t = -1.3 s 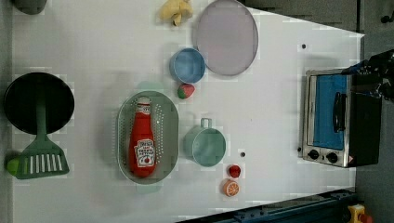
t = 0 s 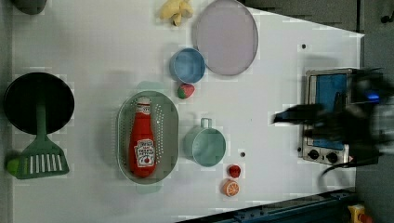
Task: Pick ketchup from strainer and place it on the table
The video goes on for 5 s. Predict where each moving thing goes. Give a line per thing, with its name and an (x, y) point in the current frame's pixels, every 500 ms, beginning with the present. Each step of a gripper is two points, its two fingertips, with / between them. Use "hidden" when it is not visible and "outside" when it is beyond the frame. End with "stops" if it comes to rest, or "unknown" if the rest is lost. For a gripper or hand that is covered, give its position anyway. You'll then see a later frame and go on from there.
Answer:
red ketchup bottle: (142, 139) (142, 139) (142, 139) (142, 139) (142, 138) (142, 136) (151, 138) (180, 127) (217, 105) (258, 83) (297, 79)
black robot gripper: (273, 119)/(304, 132) (199, 158)/(231, 162) (159, 160)/(180, 167) (143, 168)/(165, 170) (135, 165)/(155, 166) (133, 158)/(148, 159) (142, 157)/(155, 159) (170, 144)/(183, 148) (207, 121)/(220, 125) (248, 97)/(262, 103) (291, 87)/(304, 97)

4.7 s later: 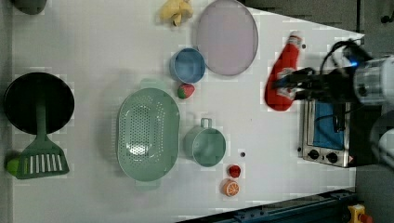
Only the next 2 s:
red ketchup bottle: (283, 74) (309, 83) (295, 102) (272, 107) (260, 111)
black robot gripper: (275, 84)/(288, 93) (304, 88)/(316, 100) (289, 106)/(302, 117) (268, 112)/(282, 122) (260, 112)/(278, 125)

